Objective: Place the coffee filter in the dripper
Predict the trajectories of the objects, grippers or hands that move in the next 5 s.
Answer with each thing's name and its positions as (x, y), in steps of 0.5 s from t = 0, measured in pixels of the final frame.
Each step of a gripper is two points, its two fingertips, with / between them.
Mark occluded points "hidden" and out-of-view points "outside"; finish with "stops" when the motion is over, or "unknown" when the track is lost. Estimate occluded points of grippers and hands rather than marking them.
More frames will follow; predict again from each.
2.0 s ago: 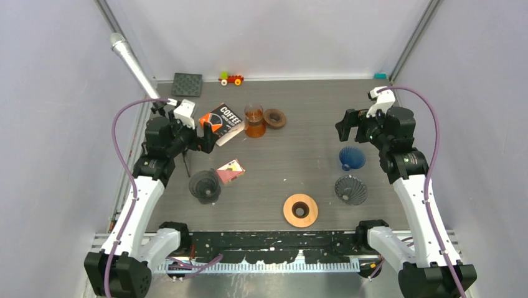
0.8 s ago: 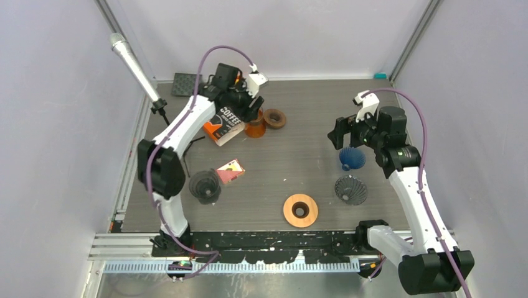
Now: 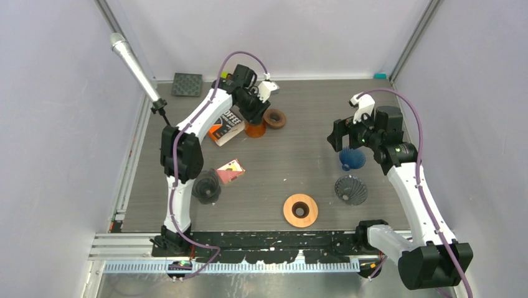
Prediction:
amber glass carafe: (255, 122) (255, 135) (268, 170) (269, 165) stops
dark wooden ring: (275, 119) (273, 120) (273, 120) (273, 120) (273, 120) (273, 120) (273, 120) (273, 120) (268, 113) (263, 109) (267, 140)
robot's left gripper: (257, 118)/(261, 123) (259, 131)/(260, 132) (271, 169)/(272, 170) (275, 166)/(275, 167) (275, 160)/(279, 169) (264, 115)/(277, 130) (260, 100)/(275, 109) (258, 111)/(272, 119) (262, 115)/(268, 118) (254, 100)/(260, 103) (259, 133)/(265, 138)

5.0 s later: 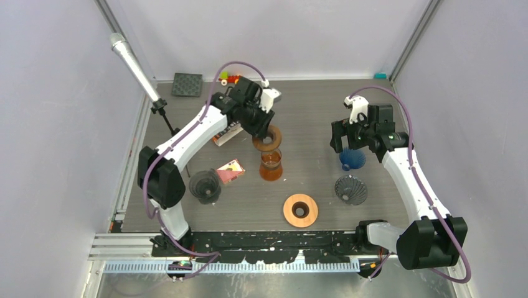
dark wooden ring: (266, 138) (270, 152) stops
blue ribbed dripper: (351, 158) (351, 158) (351, 158) (351, 158) (351, 158) (351, 158) (351, 158) (350, 158) (348, 158) (347, 158) (344, 151)
robot's left gripper: (259, 131)/(265, 135) (263, 145)/(268, 150) (263, 146)/(270, 153) (259, 138)/(273, 151) (248, 129)/(262, 147) stops
robot's right gripper: (332, 144)/(354, 137) (332, 145)/(353, 137) (331, 145)/(353, 138) (332, 144)/(354, 136) (351, 143)/(370, 140) (359, 157)/(369, 157) (358, 161)/(364, 161) (357, 162)/(361, 162) (357, 161)/(359, 161) (357, 161)/(359, 161) (355, 151)/(356, 151)

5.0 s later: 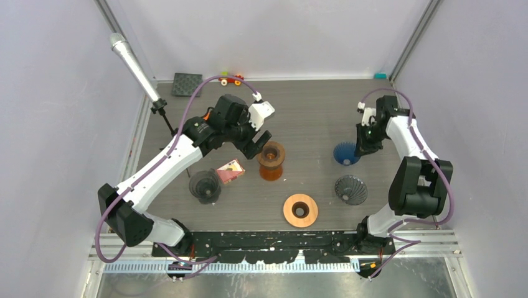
blue ribbed dripper: (346, 153) (314, 128) (285, 139) (274, 144) (272, 146) stops
robot's left gripper: (247, 132)/(262, 150) (243, 120)/(259, 136) (233, 115)/(251, 131) (232, 120)/(249, 134) (246, 134)/(260, 142) (255, 139)/(263, 143) (261, 141)/(262, 142) stops
robot's right gripper: (355, 155)/(357, 155) (323, 127)/(324, 126) (290, 138)/(291, 137) (281, 143)/(282, 142) (279, 143)/(280, 143) (278, 144)/(279, 144) (279, 145)/(280, 145) (279, 146)/(280, 145) (279, 146)/(280, 145) (278, 146)/(281, 145) (275, 134)/(284, 130)

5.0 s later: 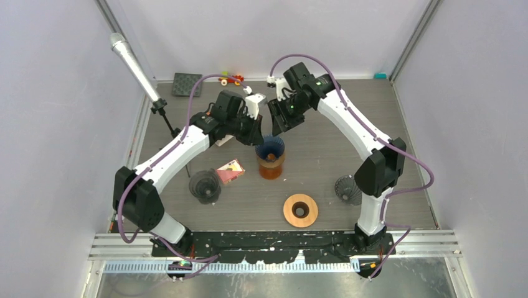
robot's left gripper: (262, 141)/(263, 142) (254, 128)/(265, 135) (220, 117)/(237, 129) (215, 126)/(226, 139) (217, 126)/(222, 132) (219, 121)/(220, 121) (221, 125)/(221, 126) (223, 126)/(224, 126) (221, 131)/(222, 132) (217, 129)/(220, 132) (218, 117)/(222, 121)
robot's right gripper: (274, 135)/(284, 130) (295, 129)/(305, 125) (320, 136)/(330, 132) (322, 139)/(332, 136) (322, 140)/(332, 138) stops

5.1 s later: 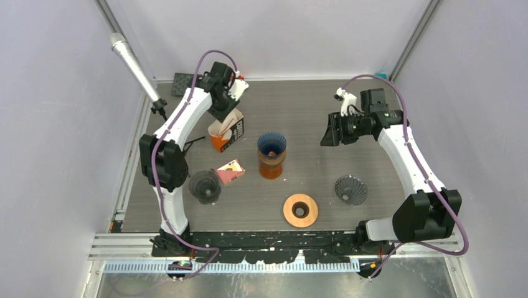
robot's left gripper: (218, 118)/(222, 121) (224, 119)/(228, 123) (227, 121)/(231, 124) (228, 121)/(233, 124) (230, 123)/(233, 125) (231, 122)/(232, 122) (229, 114)/(230, 114) (228, 112)/(230, 113) (229, 116)/(231, 118) (230, 121)/(233, 123) (229, 120)/(232, 123)

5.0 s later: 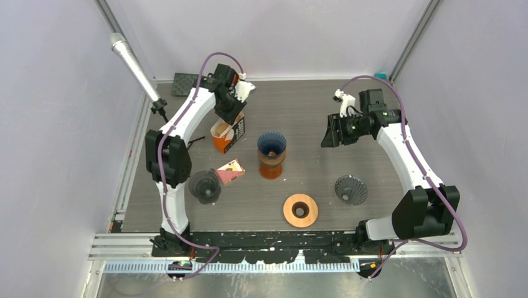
brown paper coffee filter: (227, 128) (227, 128) (227, 128) (227, 128) (227, 128) (227, 127) (226, 115) (233, 108) (264, 142) (279, 158) (284, 160)
robot's left gripper: (229, 120)/(233, 123) (227, 117)/(230, 120) (226, 117)/(230, 121) (227, 119)/(230, 123) (228, 121)/(229, 123) (228, 119)/(229, 119) (224, 110)/(225, 110) (224, 100)/(224, 101) (261, 141)/(262, 142) (274, 151)/(274, 151) (278, 152)/(278, 153)
robot's right gripper: (322, 145)/(332, 143) (322, 146)/(332, 144) (322, 147)/(332, 145) (322, 147)/(332, 145) (322, 147)/(332, 145) (322, 147)/(332, 145) (322, 147)/(331, 145) (297, 124)/(305, 115) (287, 141)/(290, 128) (292, 158)/(293, 144) (289, 154)/(290, 147)

